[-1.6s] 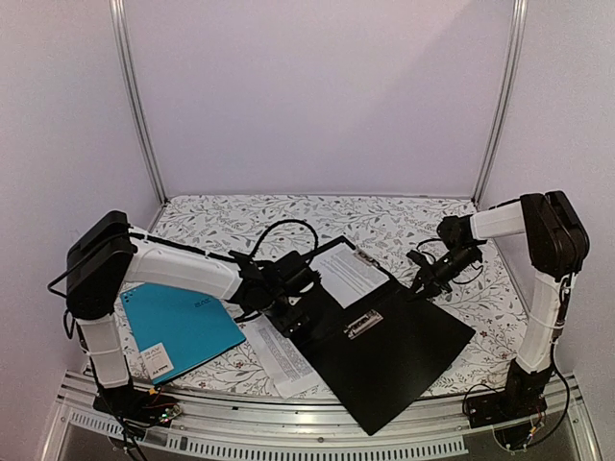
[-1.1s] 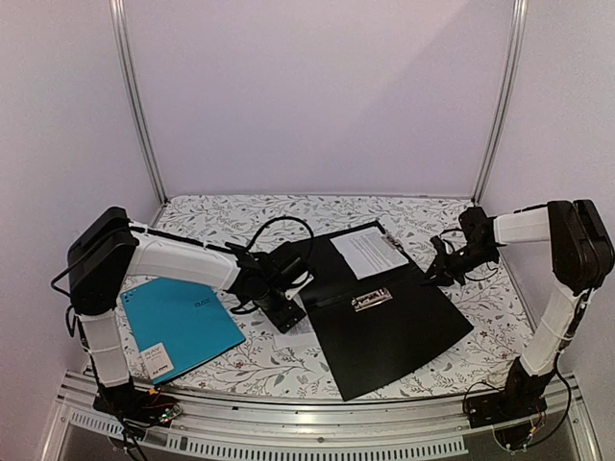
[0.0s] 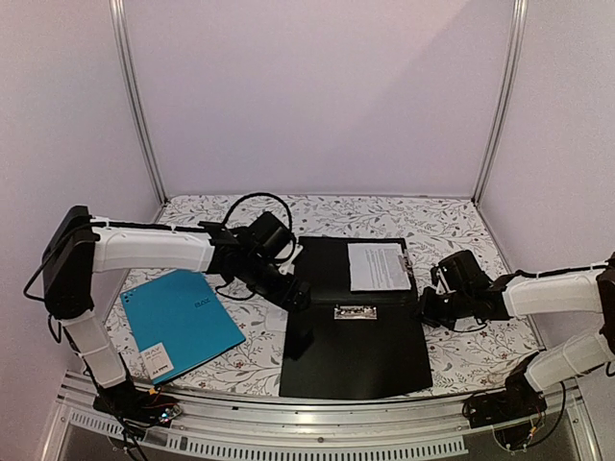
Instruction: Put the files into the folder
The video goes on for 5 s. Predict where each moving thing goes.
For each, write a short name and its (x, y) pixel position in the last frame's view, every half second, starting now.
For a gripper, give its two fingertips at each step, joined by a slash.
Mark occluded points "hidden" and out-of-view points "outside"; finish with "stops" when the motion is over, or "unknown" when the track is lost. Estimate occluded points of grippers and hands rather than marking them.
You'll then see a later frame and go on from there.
black clip folder: (355, 319) (353, 316) (351, 314) (350, 312) (350, 312) (349, 312) (349, 312) (347, 312) (344, 314) (336, 316) (333, 317)
robot's left gripper: (279, 291)/(309, 305) (326, 292)/(344, 294) (330, 301)/(340, 302) (329, 295)/(335, 295) (332, 296)/(335, 296) (333, 296)/(335, 296) (333, 297)/(335, 297) (333, 298)/(333, 298) (331, 299)/(331, 299) (323, 302)/(323, 302) (321, 302)/(321, 302)
robot's right gripper: (411, 314)/(411, 314) (408, 312)/(408, 312) (407, 312)/(407, 312) (405, 311)/(405, 311) (405, 311)/(405, 311) (405, 312)/(405, 312) (404, 312)/(404, 312) (401, 312)/(412, 318) (380, 270)/(395, 271) (351, 308)/(363, 300) (341, 318)/(349, 308)

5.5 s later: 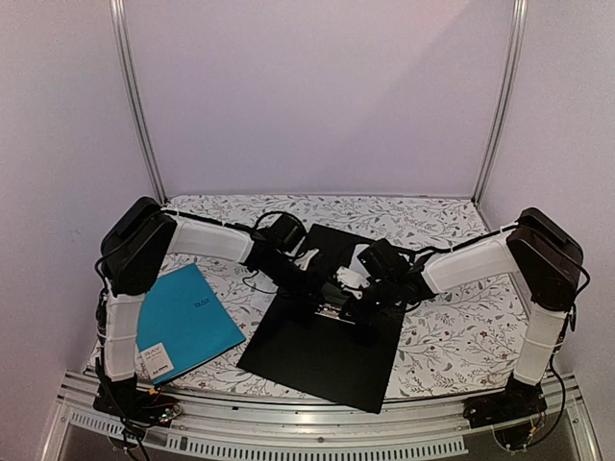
robot's left gripper: (321, 302)/(321, 302) (318, 304)/(318, 304) (317, 307)/(317, 307) (315, 304)/(315, 304) (318, 298)/(318, 298) (322, 295)/(322, 295) (361, 305)/(370, 306) (355, 313)/(367, 318) (287, 282)/(304, 285) (267, 292)/(285, 291) (265, 296)/(282, 294)
robot's right gripper: (341, 317)/(347, 309) (340, 315)/(345, 309) (340, 315)/(344, 309) (338, 316)/(342, 310) (337, 316)/(342, 309) (349, 307)/(360, 294) (389, 293)/(404, 283) (392, 293)/(408, 286) (393, 317)/(412, 319) (386, 337)/(402, 346) (375, 334)/(383, 341)

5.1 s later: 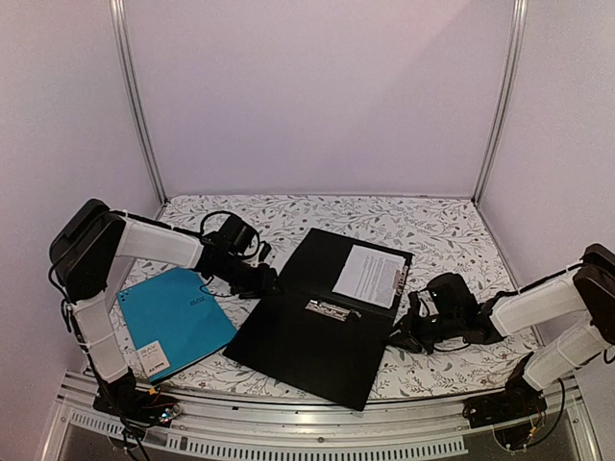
black clip folder: (325, 316) (326, 316) (324, 314) (325, 315) (350, 309) (383, 292) (386, 295) stops
stack of printed white sheets: hidden hidden hidden hidden (310, 300) (310, 297) (299, 303) (289, 303) (285, 299) (281, 297) (280, 296)
robot's left gripper: (266, 295)/(282, 293) (266, 295)/(282, 293) (266, 295)/(282, 293) (263, 295)/(279, 292) (262, 295)/(278, 293) (255, 300)/(271, 298) (244, 303)/(260, 301) (238, 297)/(254, 294) (244, 272)/(259, 269) (226, 263)/(251, 258) (220, 304)/(244, 294)
robot's right gripper: (383, 338)/(386, 341) (410, 323)/(410, 323) (386, 333)/(395, 340) (370, 340)/(371, 342) (394, 330)/(394, 330) (430, 313)/(430, 313) (444, 298)/(445, 299) (446, 297)/(454, 299) (445, 292)/(460, 295) (395, 261)/(417, 258) (305, 259)/(327, 252)

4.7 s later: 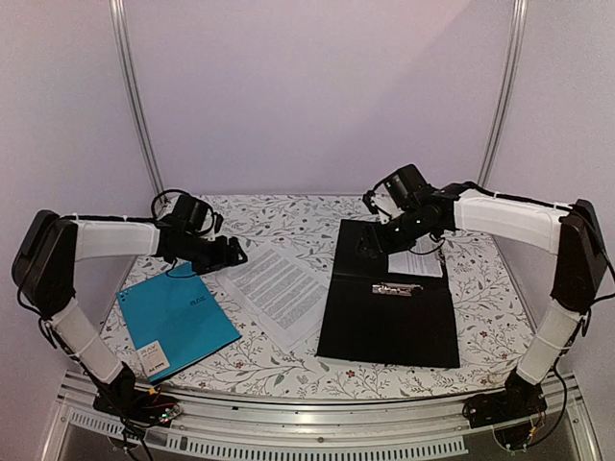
robot's left gripper: (222, 267)/(246, 260) (222, 306)/(246, 294) (235, 299)/(254, 283) (237, 297)/(255, 281) (225, 302)/(244, 286) (237, 293)/(253, 277) (230, 294)/(248, 279) (229, 294)/(248, 280) (220, 299)/(241, 285) (225, 297)/(244, 282) (235, 289)/(252, 274)
robot's right gripper: (356, 252)/(378, 248) (296, 261)/(318, 255) (297, 271)/(318, 267) (293, 272)/(312, 273) (294, 272)/(311, 274) (294, 274)/(308, 278) (295, 279)/(302, 282) (291, 278)/(293, 279) (296, 278)/(307, 280) (297, 280)/(311, 281) (292, 283)/(304, 287)

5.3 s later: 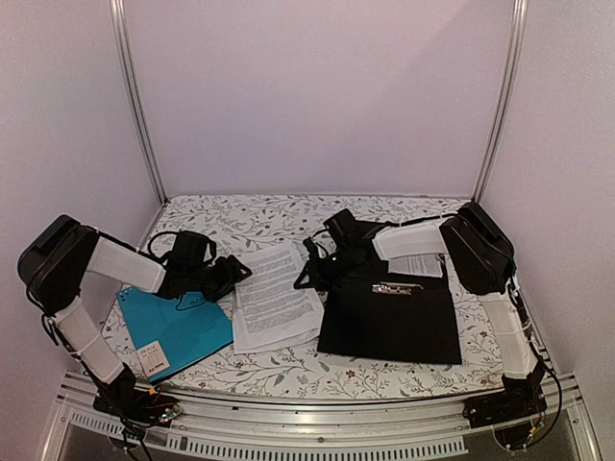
stack of printed white sheets: (276, 299) (270, 291) (274, 274) (310, 302) (344, 329) (365, 347) (365, 349) (365, 349) (363, 346) (360, 335) (359, 323)
robot's left gripper: (232, 287)/(249, 272) (218, 275)/(238, 262) (197, 241)/(220, 231) (203, 245)/(226, 237) (226, 254)/(249, 247) (253, 254)/(270, 248) (258, 251)/(274, 246) (261, 254)/(278, 251) (267, 258)/(285, 255) (275, 256)/(292, 255) (281, 255)/(298, 254)
robot's right gripper: (295, 288)/(298, 289) (290, 278)/(290, 278) (294, 257)/(294, 257) (357, 301)/(357, 301) (377, 320)/(377, 320) (372, 316)/(372, 316) (374, 318)/(374, 318) (374, 318)/(374, 318) (373, 317)/(373, 317) (373, 312)/(373, 312) (374, 298)/(374, 298)

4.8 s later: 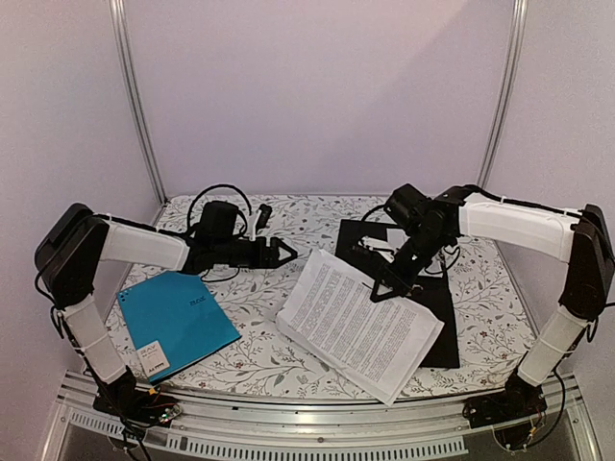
stack of printed white sheets: (358, 326) (359, 316) (361, 309) (361, 302) (360, 296) (354, 293) (348, 296) (345, 299) (349, 292) (354, 274) (360, 271)
robot's left gripper: (279, 257)/(297, 255) (287, 252)/(301, 252) (299, 249)/(306, 253) (311, 257)/(313, 260) (320, 266)/(320, 266) (322, 264)/(322, 264) (316, 265)/(316, 265) (317, 266)/(317, 266) (312, 253)/(314, 260) (283, 231)/(299, 237) (309, 252)/(323, 251)
robot's right gripper: (373, 299)/(373, 299) (377, 292)/(377, 292) (380, 287)/(380, 287) (381, 281)/(381, 281) (382, 276)/(382, 276) (377, 283)/(397, 266) (368, 271)/(385, 253) (357, 267)/(362, 259) (358, 264)/(358, 264) (371, 242)/(371, 242) (378, 238)/(378, 238)

